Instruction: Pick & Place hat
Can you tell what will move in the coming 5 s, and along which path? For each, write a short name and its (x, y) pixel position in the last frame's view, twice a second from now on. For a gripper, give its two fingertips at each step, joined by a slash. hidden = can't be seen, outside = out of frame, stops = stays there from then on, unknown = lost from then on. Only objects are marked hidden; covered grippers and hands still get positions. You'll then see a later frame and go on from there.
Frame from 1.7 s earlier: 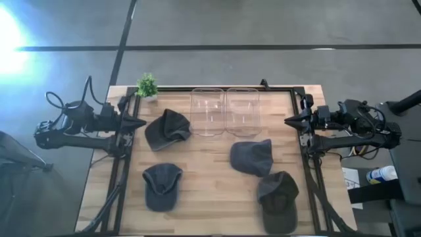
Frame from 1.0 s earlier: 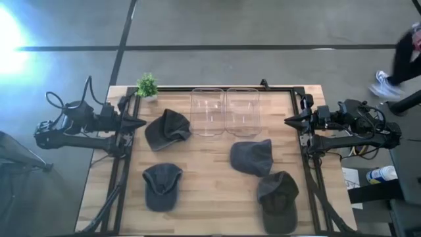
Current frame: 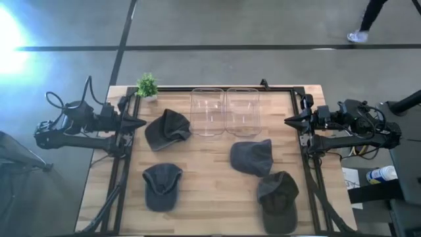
robot's right gripper: (284, 122)/(284, 121) (284, 122)/(284, 121) (284, 122)/(284, 121) (284, 122)/(284, 121) (284, 122)/(284, 121) (284, 122)/(284, 121) (284, 122)/(284, 121) (284, 122)/(284, 121) (285, 122)/(284, 121) (285, 116)/(285, 115) (270, 125)/(270, 124)

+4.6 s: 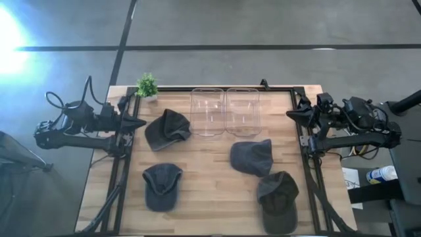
black baseball cap: (278, 201) (278, 201) (278, 201) (278, 201) (278, 201) (272, 186) (266, 171) (257, 141) (246, 107) (241, 112) (244, 112)
robot's right gripper: (286, 114)/(286, 114) (263, 133)/(263, 132) (283, 168)/(285, 161) (289, 180)/(290, 172) (286, 181)/(288, 175) (286, 179)/(286, 179) (274, 173)/(274, 173) (267, 102)/(267, 102) (246, 98)/(246, 98) (239, 107)/(239, 107) (242, 108)/(242, 108)

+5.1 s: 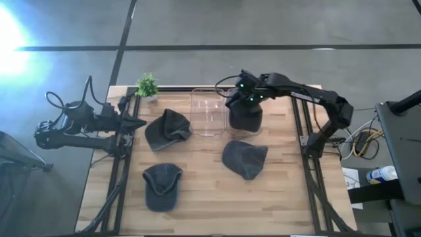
robot's left gripper: (147, 124)/(147, 124) (147, 124)/(147, 124) (147, 124)/(147, 124) (147, 124)/(147, 124) (142, 118)/(142, 118) (125, 100)/(125, 100) (158, 115)/(158, 115) (165, 160)/(165, 165) (174, 179)/(174, 183) (179, 177)/(181, 181) (179, 172)/(181, 176)
robot's right gripper: (242, 108)/(242, 108) (245, 109)/(249, 106) (240, 104)/(245, 97) (258, 146)/(261, 140) (249, 164)/(253, 159) (248, 166)/(252, 161) (248, 170)/(252, 164) (251, 169)/(254, 163) (254, 163)/(257, 156) stops

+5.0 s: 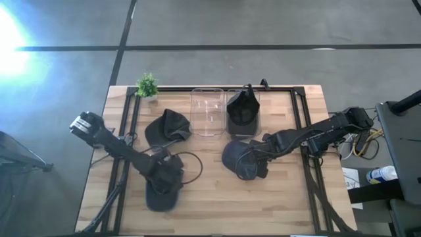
blue baseball cap: (162, 187) (163, 187) (189, 152) (194, 105) (207, 112) (211, 114) stops
blue baseball cap: (245, 159) (245, 159) (245, 159) (245, 159) (245, 159) (245, 159) (245, 159) (244, 159) (243, 159) (242, 159) (231, 136)
robot's left gripper: (179, 172)/(181, 176) (182, 175)/(182, 175) (192, 141)/(192, 141) (196, 93)/(196, 93) (212, 97)/(212, 97) (214, 93)/(217, 97) (199, 102)/(203, 108) (205, 149)/(207, 155) (219, 155)/(222, 159) (236, 158)/(239, 162) (224, 154)/(224, 154)
robot's right gripper: (255, 163)/(258, 157) (255, 163)/(258, 157) (252, 154)/(255, 148) (254, 140)/(258, 134) (254, 140)/(258, 135) (255, 144)/(259, 139) (260, 163)/(262, 157) (254, 172)/(256, 166) (247, 175)/(251, 169) (244, 176)/(247, 170) (244, 171)/(246, 164)

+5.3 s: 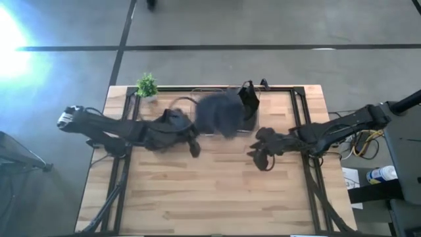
blue baseball cap: (220, 114) (210, 96) (212, 114) (210, 116) stops
black baseball cap: (167, 130) (167, 130) (167, 130) (167, 130) (167, 130) (167, 130) (166, 129) (169, 123) (186, 108) (224, 98) (247, 100)
robot's left gripper: (206, 126)/(207, 126) (203, 105)/(204, 106) (211, 131)/(212, 134) (196, 131)/(199, 139) (169, 138)/(174, 144) (164, 143)/(168, 149) (166, 145)/(169, 151) (168, 139)/(170, 142) (173, 128)/(173, 128) (214, 108)/(214, 108) (249, 105)/(249, 105)
robot's right gripper: (247, 155)/(250, 149) (248, 148)/(252, 143) (248, 150)/(252, 145) (248, 150)/(252, 145) (248, 151)/(252, 145) (250, 151)/(254, 146) (250, 151)/(254, 145) (250, 150)/(254, 145) (250, 143)/(255, 140) (264, 131)/(269, 128) (277, 126)/(282, 123)

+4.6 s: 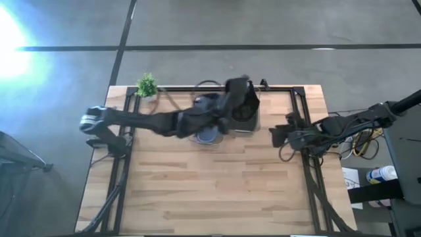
black baseball cap: (243, 109) (242, 109) (234, 108) stops
blue baseball cap: (207, 120) (207, 120) (197, 120) stops
blue baseball cap: (210, 117) (209, 116) (201, 115) stops
black baseball cap: (234, 97) (250, 101) (241, 108) (238, 109) stops
clear plastic bin: (207, 120) (207, 120) (197, 119) stops
clear plastic bin: (243, 110) (242, 110) (235, 110) stops
robot's left gripper: (225, 106)/(225, 106) (251, 107)/(251, 107) (243, 117)/(244, 117) (238, 109)/(243, 111) (231, 117)/(236, 124) (198, 133)/(201, 139) (174, 131)/(175, 136) (167, 129)/(168, 133) (167, 132)/(168, 135) (168, 135)/(169, 138) (160, 119)/(160, 121)
robot's right gripper: (269, 129)/(274, 127) (277, 126)/(282, 123) (278, 126)/(283, 123) (278, 125)/(283, 122) (277, 132)/(281, 127) (270, 133)/(272, 129) (269, 139)/(267, 134) (274, 134)/(272, 130) (271, 145)/(268, 140) (271, 145)/(268, 140) (270, 131)/(269, 127)

